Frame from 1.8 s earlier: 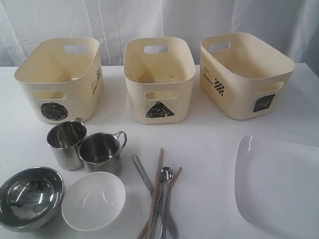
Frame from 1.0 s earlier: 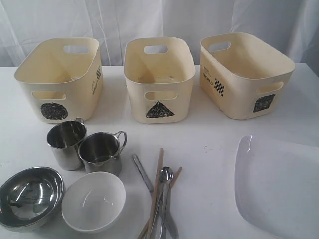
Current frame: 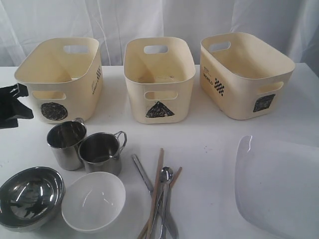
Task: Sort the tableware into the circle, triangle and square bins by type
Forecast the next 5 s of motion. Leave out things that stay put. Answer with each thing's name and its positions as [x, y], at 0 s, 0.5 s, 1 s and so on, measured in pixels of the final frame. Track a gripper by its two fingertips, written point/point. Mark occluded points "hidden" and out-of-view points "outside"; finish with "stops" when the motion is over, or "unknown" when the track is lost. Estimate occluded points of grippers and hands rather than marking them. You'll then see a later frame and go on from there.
steel mug: [68, 144] [68, 144] [63, 147] [62, 132] [23, 65] hidden [56, 39] [62, 64] [66, 71] [69, 72] [69, 72]
steel mug: [102, 154] [102, 154] [102, 154] [102, 154] [102, 155] [102, 155] [102, 155] [102, 155] [102, 155] [102, 155] [97, 150]
robot's left gripper: [16, 123]/[33, 110] [40, 148]/[55, 137] [45, 152]/[59, 141] [49, 140]/[53, 138] [11, 68]/[15, 66] outside [38, 35]/[43, 34] [42, 51]/[66, 45] [26, 101]/[57, 95] [67, 150]/[95, 148] [74, 157]/[100, 154]

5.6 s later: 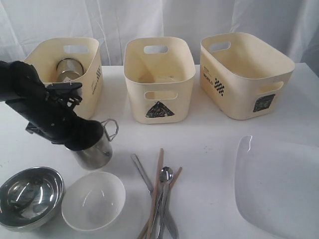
steel mug: [69, 72] [69, 72] [69, 72] [69, 72] [69, 72] [69, 73] [67, 79] [65, 83] stops
steel mug: [90, 144] [56, 40] [62, 15] [53, 51] [60, 54] [67, 56] [69, 65] [70, 72] stops
white bowl: [94, 202] [94, 202] [94, 202] [94, 202] [94, 202] [94, 202] [94, 202] [94, 202] [94, 202] [96, 202] [100, 202]
robot's left gripper: [83, 144]/[90, 143] [47, 29]/[57, 31] outside [44, 45]/[52, 45] [51, 44]/[58, 44] [57, 41]/[71, 40] [46, 32]/[73, 30] [50, 86]/[52, 86] [16, 136]/[18, 136] [3, 154]/[32, 158] [6, 190]/[33, 197]

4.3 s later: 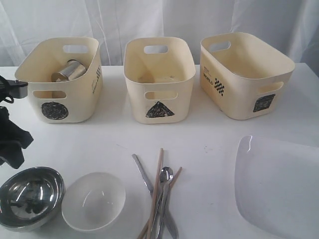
steel bowl: [31, 199] [31, 202] [32, 206] [18, 140] [30, 49] [55, 25] [57, 61] [51, 66] stops
white bowl: [94, 202] [98, 202] [103, 202] [105, 202] [105, 202] [105, 202] [105, 202] [105, 202] [105, 202] [105, 202] [104, 168]
robot's left gripper: [6, 159]/[23, 161] [3, 173]/[31, 179] [16, 203]/[26, 205] outside outside [46, 27]/[53, 29] [37, 35]/[66, 38] [13, 118]/[49, 112] [69, 193]/[95, 180] [82, 190]/[107, 182] [95, 192]/[102, 192]

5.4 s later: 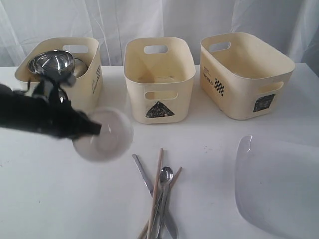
white bowl: [103, 134] [76, 41] [71, 34] [62, 46] [56, 68] [52, 70] stops
robot's left gripper: [93, 129]/[99, 129] outside [57, 26]/[64, 27] [46, 43]/[53, 42] [43, 45]/[71, 41] [49, 39]/[62, 39] [28, 34]/[30, 33] outside stops

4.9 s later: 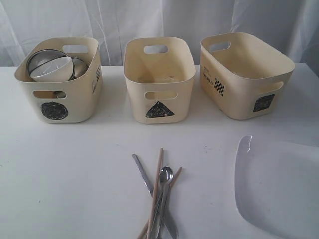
robot's right gripper: outside outside outside outside outside outside outside outside outside [284, 79]/[284, 79] [146, 183]/[146, 183]

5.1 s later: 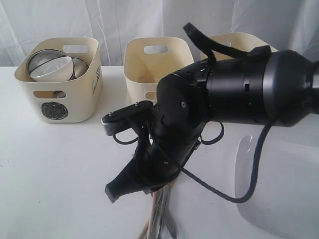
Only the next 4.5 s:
wooden chopstick: [155, 195] [155, 195] [155, 195] [155, 195] [152, 195] [149, 193] [145, 191] [156, 144] [167, 97] [176, 59]
steel knife: [156, 198] [156, 198] [156, 198] [156, 198] [153, 196] [147, 196] [142, 194] stops
steel spoon: [164, 203] [164, 203] [164, 203] [164, 203] [160, 203] [150, 202] [144, 200] stops
robot's right gripper: [144, 189]/[144, 189] [132, 200]/[146, 191] [138, 210]/[154, 204] [137, 202]/[152, 197] [142, 203]/[156, 198] [144, 200]/[150, 197] [138, 193]/[142, 192] [129, 116]/[133, 115] outside [173, 34]/[189, 40]

